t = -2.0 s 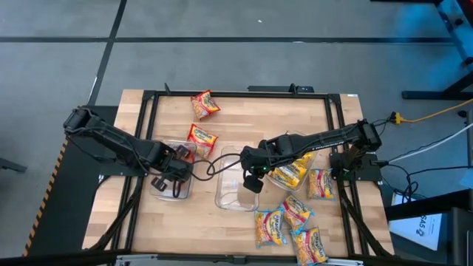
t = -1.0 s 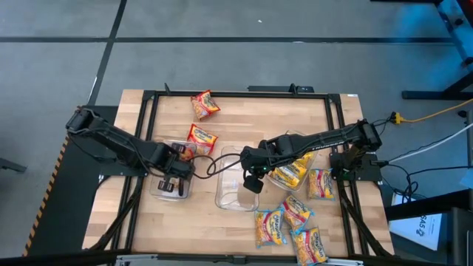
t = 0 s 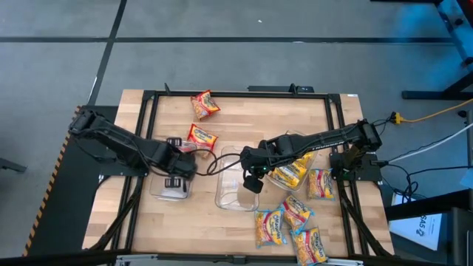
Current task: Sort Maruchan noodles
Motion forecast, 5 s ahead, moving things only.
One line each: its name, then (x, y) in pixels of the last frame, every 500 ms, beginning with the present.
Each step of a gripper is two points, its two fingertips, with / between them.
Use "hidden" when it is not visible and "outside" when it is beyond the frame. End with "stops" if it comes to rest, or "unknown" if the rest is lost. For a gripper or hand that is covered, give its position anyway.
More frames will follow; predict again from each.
red noodle packet: (205, 105) (205, 105) (205, 105) (205, 105) (205, 105) (205, 105) (205, 105) (204, 105) (200, 106) (193, 109) (177, 120)
robot's left gripper: (180, 164)/(180, 164) (182, 163)/(182, 163) (179, 160)/(179, 162) (175, 157)/(175, 160) (174, 143)/(175, 146) (199, 99)/(200, 101) (196, 86)/(197, 87) (199, 96)/(202, 99) (200, 100)/(203, 103) (193, 101)/(193, 101) (173, 116)/(173, 116)
robot's right gripper: (250, 172)/(250, 171) (250, 172)/(250, 171) (250, 172)/(250, 171) (250, 172)/(250, 171) (249, 168)/(249, 168) (243, 148)/(243, 148) (244, 135)/(244, 134) (238, 136)/(239, 135) (239, 135)/(240, 135) (240, 139)/(240, 139) (240, 143)/(240, 142)

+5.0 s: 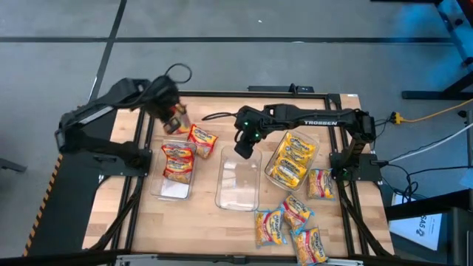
red noodle packet: (177, 120) (171, 150) (186, 166) (183, 177) (179, 182) (176, 184) stops
robot's left gripper: (173, 116)/(173, 116) (164, 146)/(164, 146) (183, 160)/(183, 160) (185, 168)/(185, 168) (172, 178)/(172, 178) (162, 191)/(162, 192) (173, 174)/(174, 176) (193, 121)/(194, 122) (197, 124)/(199, 127) (201, 127)/(202, 132) (201, 133)/(201, 136)
robot's right gripper: (240, 143)/(240, 142) (240, 160)/(240, 160) (245, 171)/(245, 170) (245, 171)/(245, 170) (245, 170)/(245, 170) (245, 170)/(245, 169) (244, 167)/(245, 167) (235, 171)/(235, 170) (239, 167)/(239, 166) (239, 158)/(239, 157) (239, 160)/(240, 159)

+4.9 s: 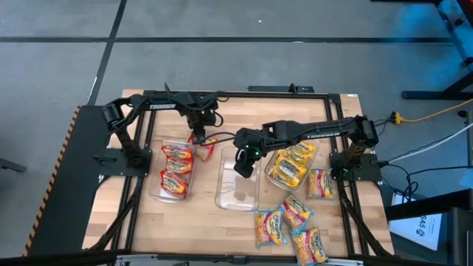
red noodle packet: (174, 183) (173, 184) (173, 184) (173, 185) (174, 185) (174, 186) (175, 185) (176, 184) (176, 182) (181, 181) (189, 179)
red noodle packet: (202, 145) (193, 142) (184, 139) (175, 140) (170, 154) (166, 169) hidden hidden hidden hidden hidden
clear plastic container: (173, 171) (173, 172) (172, 172) (172, 172) (173, 172) (173, 173) (173, 173) (173, 172) (174, 172) (177, 173) (184, 171)
robot's left gripper: (201, 133)/(202, 138) (197, 130)/(197, 131) (189, 118)/(189, 118) (168, 141)/(168, 142) (158, 168)/(158, 168) (159, 181)/(159, 181) (164, 184)/(164, 184) (163, 193)/(163, 193) (162, 193)/(162, 193) (167, 195)/(167, 195) (179, 195)/(179, 195)
robot's right gripper: (239, 160)/(240, 159) (239, 159)/(240, 159) (239, 158)/(239, 158) (239, 158)/(239, 158) (239, 159)/(239, 158) (239, 162)/(240, 162) (239, 164)/(240, 163) (241, 166)/(241, 165) (247, 168)/(248, 167) stops

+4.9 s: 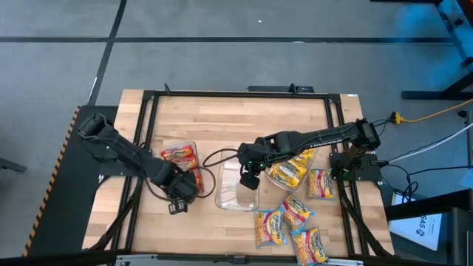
robot's left gripper: (177, 194)/(177, 194) (182, 191)/(182, 191) (179, 191)/(180, 194) (184, 184)/(184, 186) (195, 183)/(195, 183) (199, 188)/(199, 188) (200, 187)/(200, 187) (195, 185)/(196, 188) (197, 181)/(197, 183) (201, 193)/(202, 195) (202, 191)/(202, 193)

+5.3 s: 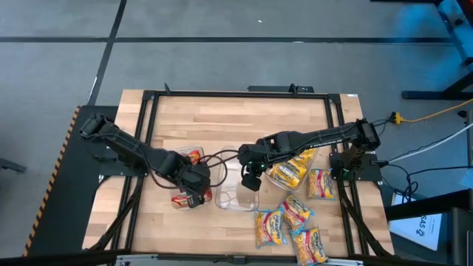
clear container of yellow noodle packets: (292, 160) (292, 160) (292, 160) (292, 160) (292, 160) (292, 160) (292, 160) (292, 159) (293, 153) (294, 147) (294, 144)
robot's left gripper: (198, 186)/(199, 189) (195, 206)/(195, 209) (189, 209)/(190, 211) (186, 209)/(187, 212) (190, 223)/(190, 226) (207, 200)/(207, 202) (213, 200)/(213, 203) (215, 201)/(215, 204) stops
robot's right gripper: (247, 171)/(247, 170) (248, 171)/(248, 170) (248, 172)/(249, 171) (249, 173)/(249, 172) (274, 198)/(274, 198) (306, 192)/(306, 191) (289, 186)/(289, 185) (289, 191)/(289, 191) (298, 184)/(298, 183) (304, 175)/(305, 175) (315, 188)/(315, 187)

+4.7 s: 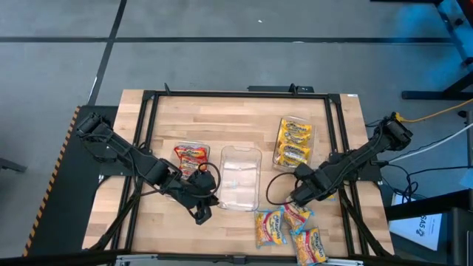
blue-edged noodle packet: (321, 184) (321, 184) (321, 184) (321, 184) (322, 184) (323, 183) (321, 186) (316, 193) (298, 192) (270, 174) (244, 158)
robot's left gripper: (218, 201)/(219, 204) (218, 201)/(219, 204) (218, 201)/(219, 204) (218, 202)/(218, 205) (218, 202)/(218, 205) (218, 202)/(218, 205) (218, 202)/(218, 205) (218, 202)/(218, 205) (217, 202)/(217, 205) (214, 208)/(214, 211) (212, 209)/(212, 211)
robot's right gripper: (310, 184)/(310, 183) (319, 193)/(319, 192) (318, 198)/(324, 190) (325, 197)/(332, 191) (326, 198)/(333, 193) (329, 197)/(332, 195) (330, 200)/(330, 200) (329, 205)/(330, 205) (318, 202)/(318, 202) (280, 178)/(280, 178) (259, 158)/(259, 158)

